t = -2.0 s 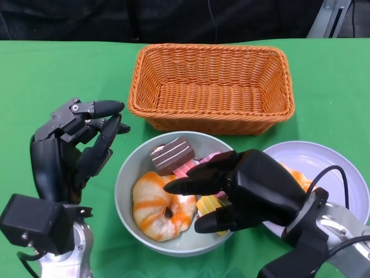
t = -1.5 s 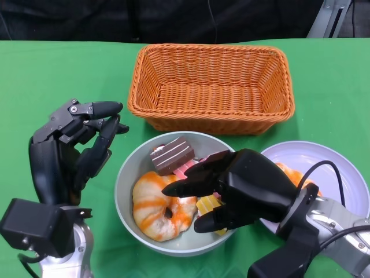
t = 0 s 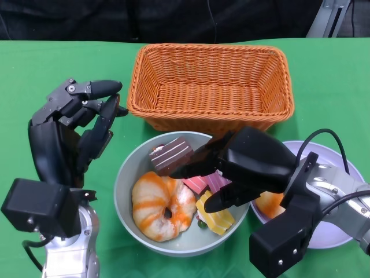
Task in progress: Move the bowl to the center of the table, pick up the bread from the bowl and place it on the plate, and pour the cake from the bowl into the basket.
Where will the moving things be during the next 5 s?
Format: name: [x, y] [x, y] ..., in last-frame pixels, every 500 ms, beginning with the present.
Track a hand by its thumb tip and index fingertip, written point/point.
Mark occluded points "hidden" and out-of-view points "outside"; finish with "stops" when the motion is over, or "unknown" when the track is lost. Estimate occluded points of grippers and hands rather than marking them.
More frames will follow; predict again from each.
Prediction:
gray-green bowl: [182, 194] [182, 194] [182, 194] [182, 194] [182, 194] [182, 194] [182, 194] [180, 194] [176, 192] [175, 189] [174, 188]
orange-striped ring bread: [164, 206] [164, 206] [164, 206] [164, 206] [164, 206] [164, 206] [164, 206] [162, 206] [160, 202] [158, 198] [156, 196]
brown chocolate cake: [172, 155] [172, 155] [172, 155] [172, 155] [172, 155] [172, 155] [172, 155] [170, 156] [169, 153] [168, 150] [167, 147]
yellow cake: [214, 214] [214, 214] [214, 214] [214, 214] [214, 214] [214, 214] [214, 214] [213, 214] [209, 214] [207, 213] [205, 213]
coral pink cake: [193, 175] [193, 175] [193, 175] [193, 175] [193, 175] hidden hidden [190, 175] [188, 174] [187, 172] [186, 171]
left robot hand: [117, 95]/[122, 85] [118, 94]/[122, 84] [117, 97]/[120, 87] [112, 117]/[115, 108] [110, 126]/[113, 118] [109, 126]/[113, 118] [110, 125]/[113, 116] [109, 119]/[112, 110] [110, 116]/[113, 107] stops
right robot hand: [205, 207]/[169, 175] [208, 207]/[172, 176] [210, 207]/[174, 177] [212, 208]/[177, 177] [208, 209]/[173, 180] [198, 213]/[164, 187] [189, 221]/[154, 197] [187, 230]/[152, 206] [188, 226]/[149, 201] [185, 225]/[147, 198] [182, 223]/[144, 195]

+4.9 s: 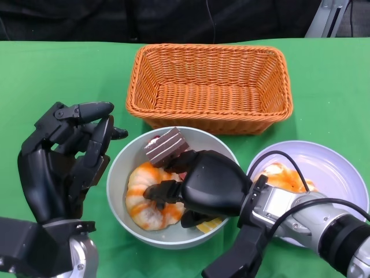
orange-striped ring bread: [156, 196] [157, 196] [157, 196] [156, 197] [155, 199] [155, 201] [155, 202] [155, 202] [155, 203] [153, 205] [153, 206]
brown chocolate cake: [166, 147] [168, 148] [171, 149] [169, 149] [167, 152] [165, 154] [165, 153] [165, 153] [164, 154] [161, 155] [161, 156]
coral pink cake: [186, 171] [187, 171] [188, 172] [187, 172] [186, 173] [184, 174] [184, 173] [184, 173] [183, 174] [179, 175] [179, 175]
right robot hand: [182, 223]/[145, 195] [180, 224]/[144, 196] [181, 219]/[144, 197] [181, 218]/[143, 198] [179, 220]/[144, 202] [178, 222]/[145, 205] [179, 223]/[157, 215] [180, 222]/[164, 218] [181, 217]/[162, 214] [180, 221]/[158, 215] [181, 226]/[157, 215]

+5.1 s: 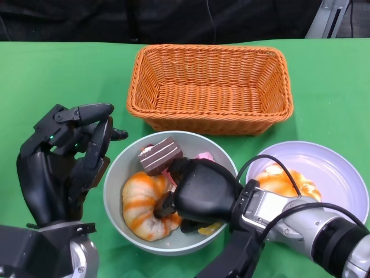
orange-striped ring bread: [153, 206] [154, 206] [152, 208] [152, 210] [152, 211] [152, 212] [151, 214] stops
brown chocolate cake: [161, 156] [162, 156] [160, 158] [159, 159] [161, 159] [159, 159] [155, 161] [153, 162] stops
coral pink cake: [179, 175] [180, 175] [178, 176] [177, 177] [178, 177] [177, 177] [175, 177] [172, 176] stops
purple-pink cake with cherry: [206, 169] [207, 169] [206, 169] [206, 170] [207, 170] [205, 169] [202, 168] [199, 168] hidden [199, 168] [198, 168]
right robot hand: [182, 228]/[157, 215] [182, 228]/[158, 215] [179, 226]/[158, 218] [177, 225]/[158, 220] [178, 225]/[159, 221] [178, 223]/[159, 221] [176, 220]/[158, 223] [176, 214]/[155, 215] [174, 213]/[148, 209] [170, 215]/[140, 208] [164, 221]/[129, 207]

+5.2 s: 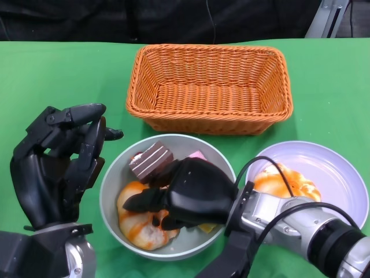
gray-green bowl: [168, 197] [162, 195] [162, 196] [157, 195] [159, 196] [158, 197] [157, 198] [156, 198] [156, 198] [156, 198] [159, 197]
orange-striped ring bread: [149, 215] [143, 217] [142, 218] [139, 218] [140, 218] [139, 219] [138, 222] [139, 223] [140, 222] [140, 222] [143, 219]
brown chocolate cake: [151, 162] [139, 162] [138, 162] [134, 164] [136, 164] [135, 165] [132, 168] [131, 169] [132, 167] [132, 166] [135, 164]
yellow cake: [202, 213] [195, 210] [195, 210] [191, 209] [192, 210] [192, 210] [190, 210] [190, 210] [190, 210] [190, 210] [192, 207]
coral pink cake: [170, 176] [162, 175] [163, 176] [159, 176] [161, 177] [160, 177] [156, 178] stops
purple-pink cake with cherry: [197, 167] [188, 163] [188, 164] [185, 163] [187, 166] [185, 166] [183, 166] [182, 166] [182, 166] stops
right robot hand: [162, 225]/[123, 206] [157, 233]/[113, 212] [156, 236]/[110, 213] [153, 238]/[106, 213] [153, 238]/[106, 213] [152, 234]/[106, 213] [150, 235]/[108, 218] [149, 235]/[110, 221] [146, 232]/[113, 220] [146, 230]/[112, 218] [151, 225]/[117, 214]

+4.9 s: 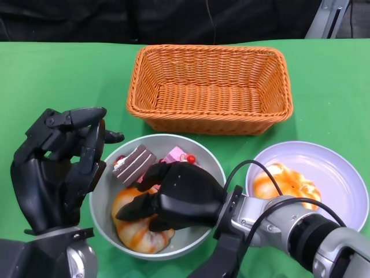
orange-striped ring bread: [142, 220] [148, 213] [149, 207] [150, 201] [151, 203] [138, 218] stops
brown chocolate cake: [134, 165] [141, 158] [143, 156] [145, 156] [144, 160] [140, 172] stops
coral pink cake: [156, 177] [158, 174] [159, 174] [163, 176] [163, 176] [162, 178] stops
left robot hand: [102, 120]/[106, 111] [99, 120]/[103, 112] [99, 122]/[102, 113] [96, 122]/[100, 113] [92, 122]/[96, 113] [88, 123]/[92, 114] [89, 122]/[92, 112] [89, 120]/[92, 111] [90, 119]/[93, 110] [92, 119]/[95, 111] [94, 120]/[97, 111]
right robot hand: [150, 227]/[116, 217] [154, 215]/[124, 204] [157, 207]/[129, 197] [162, 198]/[139, 189] [169, 190]/[147, 182] [172, 181]/[154, 174] [167, 199]/[142, 181] [163, 216]/[130, 189] [158, 230]/[120, 193] [152, 227]/[114, 184] [146, 226]/[109, 179]

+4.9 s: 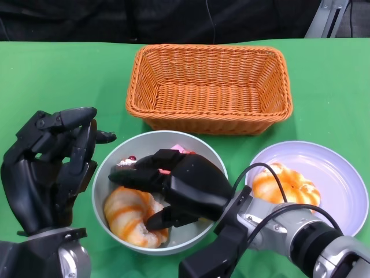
orange-striped ring bread: [136, 217] [135, 216] [133, 214] [132, 215] [133, 215] [134, 213] [136, 206] [137, 199] [137, 191] [138, 181] [138, 170]
brown chocolate cake: [137, 172] [138, 171] [138, 170] [138, 170] [140, 171] [143, 171] [144, 166] [145, 161] [149, 160] [154, 160] [155, 159]
left robot hand: [94, 120]/[97, 111] [94, 119]/[97, 111] [95, 119]/[98, 110] [94, 118]/[97, 109] [92, 118]/[95, 109] [91, 118]/[94, 109] [92, 119]/[95, 110] [92, 121]/[95, 112] [91, 123]/[93, 114] [88, 126]/[91, 116] [87, 126]/[90, 117]
right robot hand: [147, 226]/[109, 177] [144, 228]/[106, 186] [141, 229]/[102, 195] [139, 230]/[100, 203] [139, 230]/[104, 207] [140, 227]/[109, 208] [146, 217]/[119, 200] [151, 208]/[129, 193] [153, 198]/[131, 181] [154, 186]/[132, 168] [158, 175]/[135, 160]

